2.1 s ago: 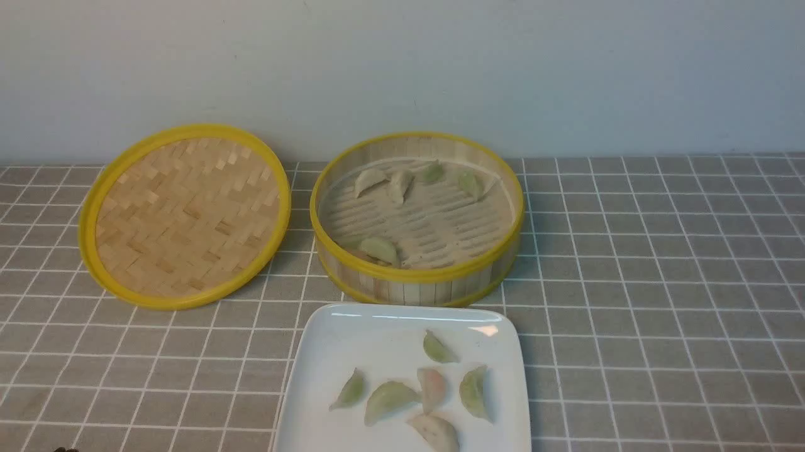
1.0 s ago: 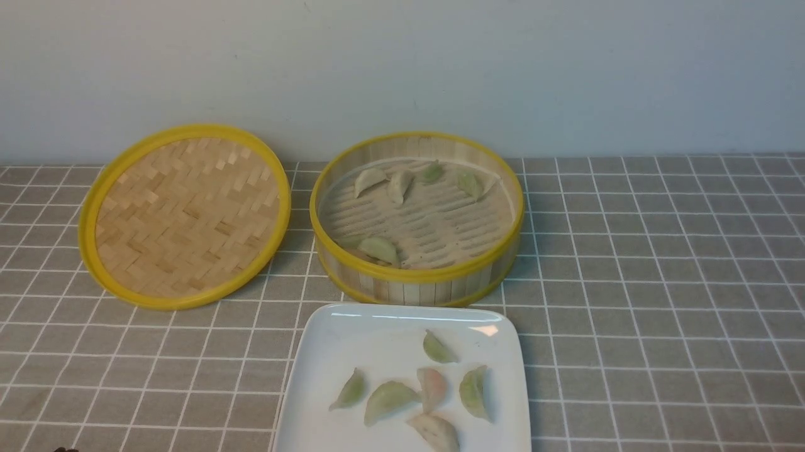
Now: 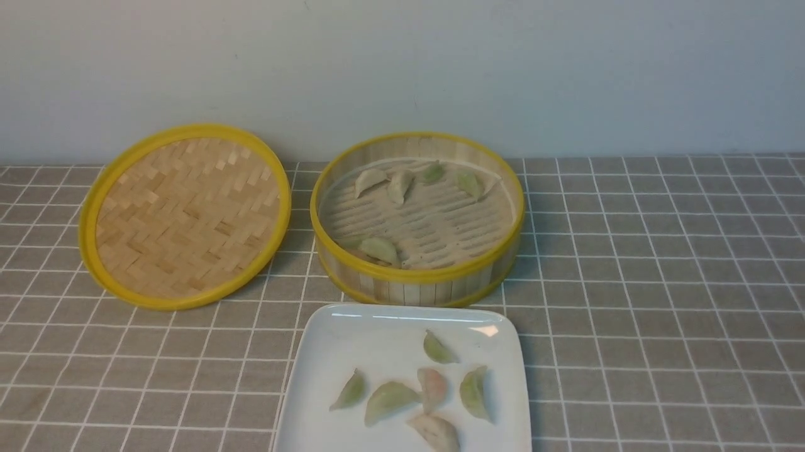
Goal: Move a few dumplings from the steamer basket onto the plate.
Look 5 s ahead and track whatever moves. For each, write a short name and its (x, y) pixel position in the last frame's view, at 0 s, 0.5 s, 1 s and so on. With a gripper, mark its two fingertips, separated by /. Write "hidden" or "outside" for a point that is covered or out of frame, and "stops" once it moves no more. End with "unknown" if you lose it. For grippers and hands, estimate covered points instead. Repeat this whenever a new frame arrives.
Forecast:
large pale green dumpling: (379, 251) (379, 251) (379, 251) hidden hidden hidden (372, 267) (372, 268) (371, 268) (373, 224) (382, 181)
robot's left gripper: outside (203, 278)/(203, 278) (342, 204)/(342, 204) (359, 222)/(393, 238) (368, 234)/(405, 253) (390, 255)/(408, 267) (392, 214)/(392, 214) (370, 246)/(387, 259) (361, 265)/(395, 285) (363, 258)/(394, 275) (370, 103)/(409, 119)
robot's right gripper: outside outside outside outside outside (803, 233)/(804, 233) (794, 228)/(794, 228) (791, 226)/(791, 226) stops

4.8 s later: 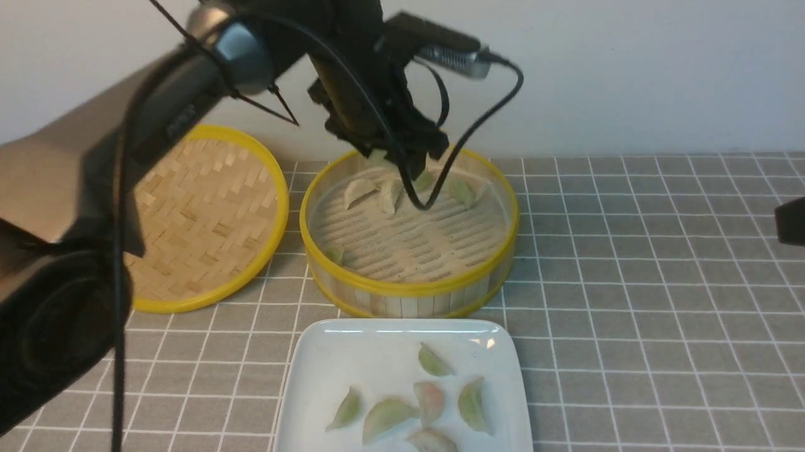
large pale green dumpling: (379, 157) (386, 217) (394, 277) (401, 336) stops
small green dumpling: (335, 255) hidden hidden hidden hidden (337, 254) hidden hidden hidden (406, 369) (401, 374)
robot's left gripper: (378, 153)/(412, 170) (364, 185)/(404, 199) (380, 325)/(415, 339) (375, 297)/(420, 318) (336, 209)/(382, 227) (327, 245)/(364, 268) (333, 256)/(344, 264) (349, 176)/(361, 183) (378, 308)/(390, 314) (350, 310)/(385, 332) (291, 185)/(291, 185)
robot's right gripper: (786, 224)/(786, 224) (782, 223)/(783, 223) (773, 215)/(773, 215) (772, 212)/(772, 212) (772, 209)/(772, 209) (772, 209)/(772, 209) (771, 208)/(771, 208) (771, 208)/(771, 208) (771, 210)/(771, 210) (741, 151)/(741, 151) (526, 132)/(527, 132)

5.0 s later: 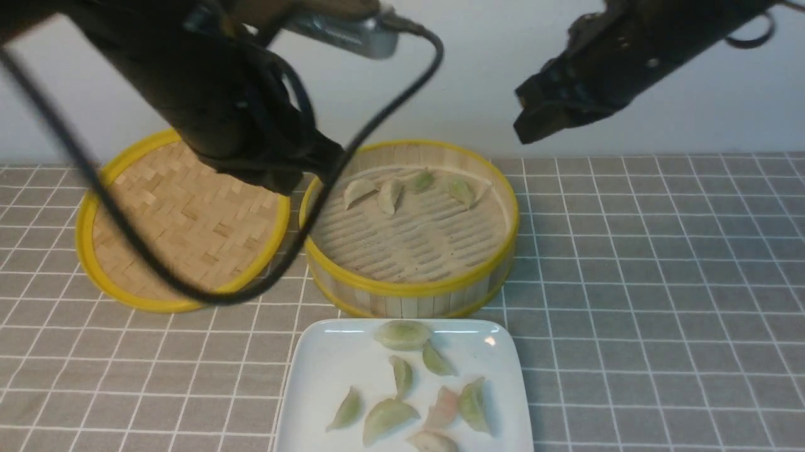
pale green dumpling: (462, 192) (464, 195) hidden hidden hidden hidden (395, 368) (394, 363) (392, 358) stops
robot's left gripper: (291, 185)/(291, 185) (105, 229)/(105, 229) (62, 236)/(62, 236) (62, 236)/(62, 236) (62, 236)/(62, 236) (104, 326)/(104, 326) (110, 335)/(110, 335) (116, 336)/(116, 336) (137, 318)/(137, 318) (161, 275)/(161, 275) (35, 323)/(35, 323)
robot's right gripper: (526, 132)/(527, 132) (452, 184)/(471, 176) (453, 196)/(469, 189) (467, 183)/(478, 178) (485, 224)/(497, 219) (361, 336)/(374, 326) (367, 366)/(392, 347) (538, 130)/(539, 130) outside outside outside

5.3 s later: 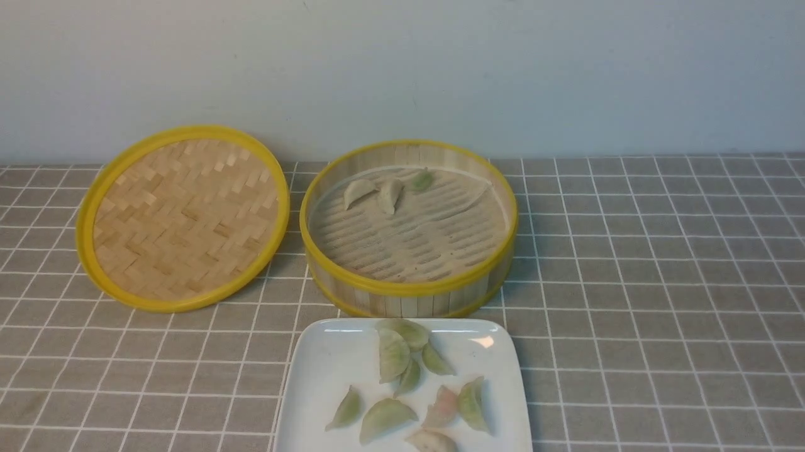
robot's left gripper: outside (12, 343)/(12, 343) outside outside stops

